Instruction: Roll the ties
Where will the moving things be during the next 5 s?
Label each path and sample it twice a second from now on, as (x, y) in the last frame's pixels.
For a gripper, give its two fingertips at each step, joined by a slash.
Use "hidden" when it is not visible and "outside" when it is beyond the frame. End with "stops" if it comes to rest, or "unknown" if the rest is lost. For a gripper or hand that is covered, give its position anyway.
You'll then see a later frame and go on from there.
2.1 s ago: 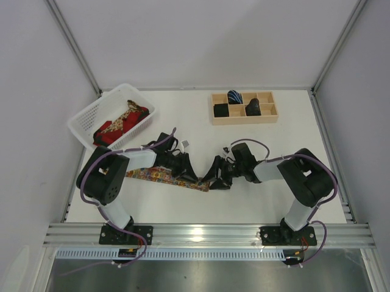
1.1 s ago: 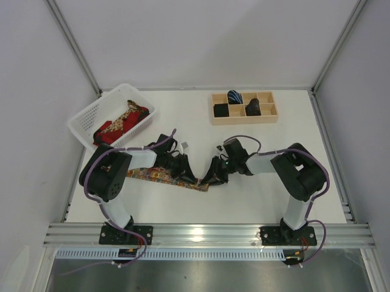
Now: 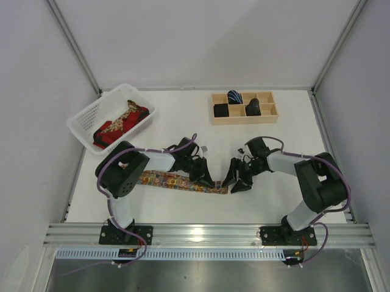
multicolored patterned tie: (175, 181) (175, 181) (173, 180) (172, 179) (169, 177) (169, 176) (169, 176) (168, 176) (168, 176) (167, 176) (165, 175)
robot's left gripper: (213, 187)/(214, 186) (213, 187)/(214, 186) (214, 185)/(214, 185) (213, 185)/(213, 185) (209, 187)/(209, 187) (199, 183)/(200, 183) (190, 179)/(190, 179) (191, 180)/(191, 180) (191, 180)/(191, 180) (187, 180)/(187, 180) (183, 175)/(183, 175)
robot's right gripper: (222, 186)/(231, 191) (223, 187)/(227, 190) (221, 183)/(221, 183) (217, 181)/(217, 181) (209, 184)/(209, 184) (206, 183)/(206, 183) (205, 181)/(205, 181) (199, 180)/(199, 180) (197, 181)/(199, 182) (191, 181)/(198, 183) (188, 179)/(194, 181)

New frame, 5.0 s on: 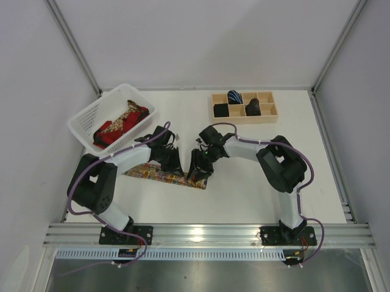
multicolored patterned tie: (165, 175) (165, 175) (165, 175) (165, 175) (165, 175) (165, 175) (166, 175) (172, 177) stops
robot's left gripper: (183, 175)/(183, 175) (189, 175)/(189, 175) (195, 173)/(195, 173) (194, 175)/(194, 175) (193, 176)/(193, 176) (192, 177)/(192, 177) (192, 177)/(192, 177) (206, 180)/(206, 180) (206, 184)/(206, 184) (200, 187)/(200, 187) (191, 185)/(191, 185)
robot's right gripper: (188, 179)/(194, 181) (188, 173)/(194, 176) (204, 170)/(210, 173) (206, 178)/(213, 183) (201, 181)/(209, 186) (199, 180)/(204, 183) (201, 181)/(201, 181) (210, 178)/(210, 178) (205, 181)/(205, 181) (198, 180)/(198, 180) (194, 182)/(194, 182)

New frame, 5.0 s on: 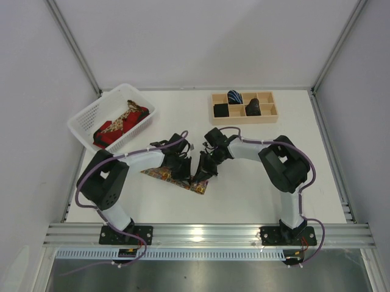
robot's left gripper: (191, 185)/(191, 185) (182, 172)/(182, 172) (183, 172)/(183, 172) (187, 172)/(187, 172) (191, 176)/(191, 176) (191, 177)/(191, 177) (190, 178)/(190, 178) (189, 179)/(189, 179) (187, 180)/(189, 179) stops
robot's right gripper: (194, 182)/(194, 182) (191, 179)/(194, 181) (186, 177)/(193, 181) (186, 169)/(196, 173) (200, 181)/(215, 173) (191, 184)/(202, 169) (191, 188)/(201, 172) (191, 191)/(201, 174) (191, 190)/(197, 177) (192, 188)/(196, 180) (197, 185)/(208, 170)

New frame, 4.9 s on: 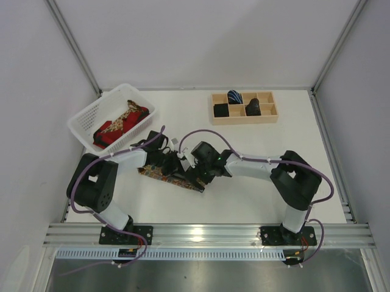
multicolored patterned tie: (172, 177) (172, 177) (172, 177) (172, 177) (172, 177) (172, 177) (172, 179) (172, 179) (176, 180) (182, 182) (185, 183)
robot's left gripper: (186, 179)/(187, 178) (186, 178)/(188, 177) (187, 177)/(188, 177) (187, 177)/(188, 176) (187, 177)/(188, 176) (187, 177)/(188, 176) (187, 177)/(188, 176) (184, 179)/(184, 179) (175, 185)/(175, 185) (189, 189)/(189, 189) (194, 179)/(195, 179)
robot's right gripper: (196, 188)/(206, 173) (204, 163)/(214, 155) (207, 163)/(207, 163) (204, 168)/(204, 168) (200, 174)/(200, 174) (199, 171)/(199, 171) (196, 181)/(196, 181) (211, 162)/(211, 162) (220, 176)/(220, 176) (226, 185)/(226, 185) (228, 192)/(228, 192)

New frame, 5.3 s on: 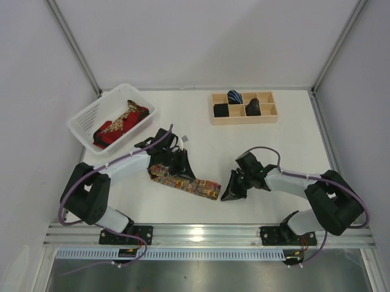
multicolored patterned tie: (185, 182) (174, 178) (170, 176) (168, 176) (168, 176) (168, 176) (169, 177) (187, 180) stops
robot's left gripper: (194, 179)/(195, 179) (193, 179)/(194, 179) (192, 177)/(193, 176) (188, 174)/(189, 174) (187, 175)/(187, 174) (186, 176)/(187, 176) (187, 178)/(188, 178) (209, 181)/(210, 181) (210, 188)/(210, 188) (198, 183)/(200, 183) (188, 183)/(189, 183)
robot's right gripper: (222, 198)/(222, 198) (209, 182)/(209, 182) (211, 176)/(224, 182) (201, 175)/(211, 180) (197, 176)/(206, 182) (195, 176)/(200, 180) (196, 177)/(198, 179) (212, 176)/(215, 177) (212, 183)/(215, 185) (209, 181)/(213, 183) (202, 179)/(207, 181)

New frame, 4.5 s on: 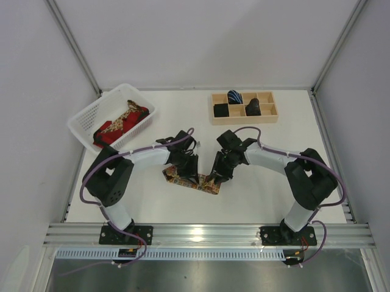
robot's left gripper: (197, 182)/(198, 182) (188, 183)/(189, 183) (182, 180)/(183, 180) (182, 172)/(183, 172) (185, 172)/(186, 172) (196, 173)/(196, 173) (200, 176)/(200, 175) (198, 176)/(198, 176) (195, 178)/(196, 178) (201, 180)/(201, 180) (206, 182)/(207, 182)
robot's right gripper: (209, 181)/(213, 182) (201, 179)/(207, 181) (194, 175)/(206, 180) (194, 176)/(202, 179) (193, 179)/(194, 180) (211, 165)/(224, 171) (212, 179)/(223, 185) (206, 180)/(215, 185) (204, 179)/(208, 181) (207, 179)/(209, 180) (210, 179)/(212, 181)

